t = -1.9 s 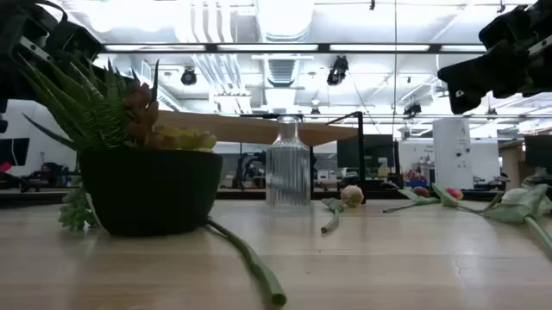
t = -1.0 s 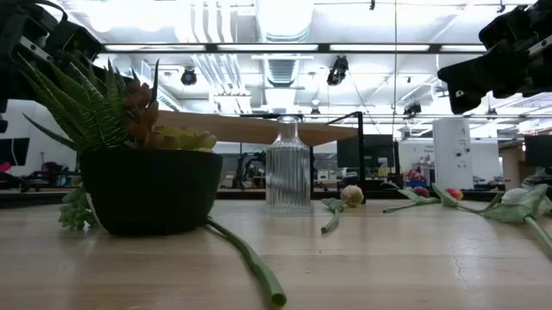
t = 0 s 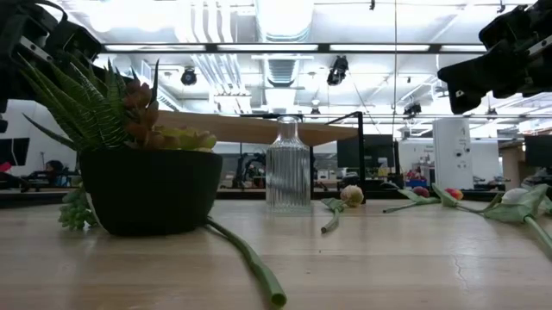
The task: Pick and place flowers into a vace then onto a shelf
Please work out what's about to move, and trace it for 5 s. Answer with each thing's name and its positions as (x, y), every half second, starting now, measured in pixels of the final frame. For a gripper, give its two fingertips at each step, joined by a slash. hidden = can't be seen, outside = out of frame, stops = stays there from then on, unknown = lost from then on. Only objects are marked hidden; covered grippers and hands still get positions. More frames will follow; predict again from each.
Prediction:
robot's right gripper: (439, 73)/(439, 73) (439, 73)/(439, 73) (439, 73)/(439, 73) (439, 73)/(439, 73) (439, 73)/(439, 73) (439, 73)/(439, 73) (439, 73)/(439, 73) (439, 73)/(439, 73) (429, 47)/(429, 47) (426, 1)/(417, 18) outside/(387, 22)

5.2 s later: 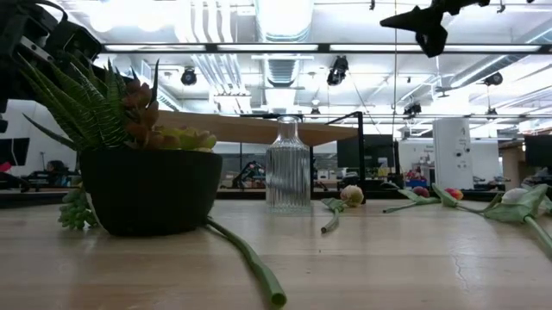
red tulip: (464, 204) (464, 204) (464, 204) (464, 204) (464, 204) (464, 204) (462, 204) (452, 202) (445, 193) (440, 146) (367, 74)
white tulip: (526, 214) (526, 214) (526, 214) (526, 214) (526, 214) (526, 214) (526, 214) (529, 215) (543, 221) stops
robot's right gripper: outside/(380, 22) (385, 44)/(392, 64) (452, 93)/(471, 99) (457, 138)/(478, 137) (449, 178)/(471, 174) (439, 205)/(460, 200) (447, 214)/(466, 210) (450, 214)/(452, 213) (455, 196)/(455, 196) (438, 147)/(438, 147) (354, 64)/(354, 64)

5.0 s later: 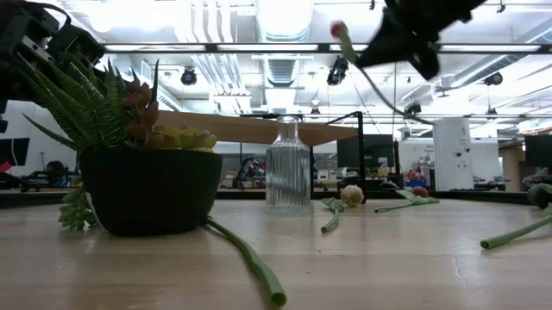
red tulip: (367, 74) (306, 36) (286, 35) (279, 50) (275, 69) (285, 77) (295, 86) (304, 95) (305, 91) (304, 91) (298, 90)
robot's right gripper: (354, 64)/(354, 64) (303, 14)/(303, 14) (287, 8)/(287, 8) (279, 22)/(279, 22) (272, 47)/(272, 47) (271, 47)/(272, 48) (280, 44)/(292, 48) (309, 44)/(322, 53) outside/(317, 17) (295, 15)/(314, 34) (283, 29)/(304, 37)

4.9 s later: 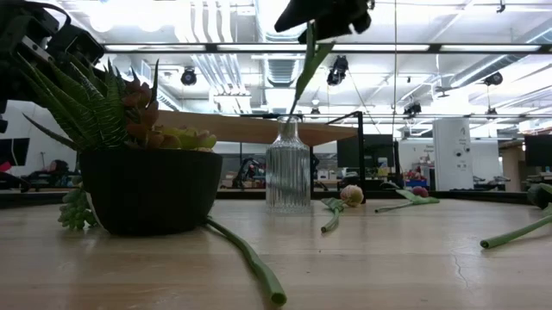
red tulip: (298, 91) (299, 87) (299, 83) (299, 80) (299, 80) (304, 79) stops
robot's right gripper: (279, 29)/(301, 40) (295, 26)/(317, 35) outside/(309, 11) outside outside/(409, 10) (473, 31)/(515, 42) outside (548, 163)/outside outside/(543, 166) (506, 169)/outside (511, 190)/outside

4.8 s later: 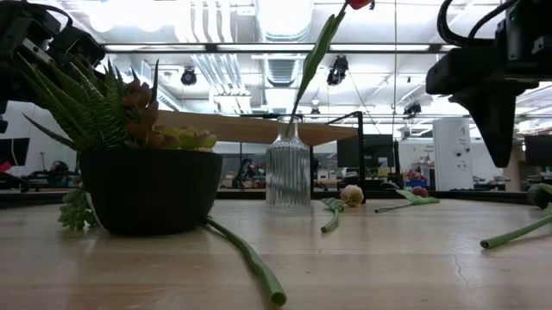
red tulip: (308, 80) (308, 80) (308, 80) (308, 80) (308, 80) (308, 80) (308, 82) (307, 89) (307, 95) stops
white tulip: (543, 221) (543, 221) (543, 221) (542, 217) (532, 210) (475, 150) (404, 80) (354, 53) (304, 25) (270, 17) (270, 21)
robot's right gripper: (506, 169)/outside (517, 214)/outside (516, 237)/outside outside outside (514, 182)/(514, 182) (362, 38)/(362, 39) outside outside outside (266, 2)/(266, 2)

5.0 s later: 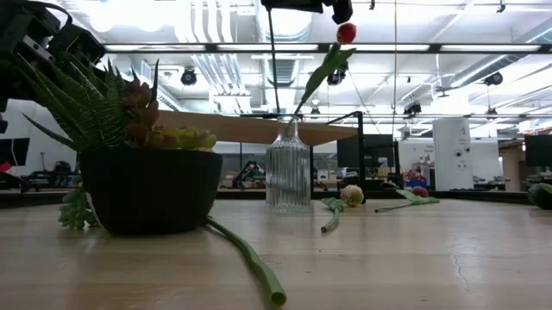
white tulip: (270, 21) (273, 26) (276, 38) (269, 67) (271, 83) (272, 96) stops
robot's right gripper: (266, 2)/(266, 2) (268, 9)/(268, 9) (269, 22)/(269, 22) (262, 53)/(262, 53) (262, 60)/(262, 60) (258, 46)/(271, 53) (333, 40)/(348, 51) (464, 58)/(479, 64) outside outside outside

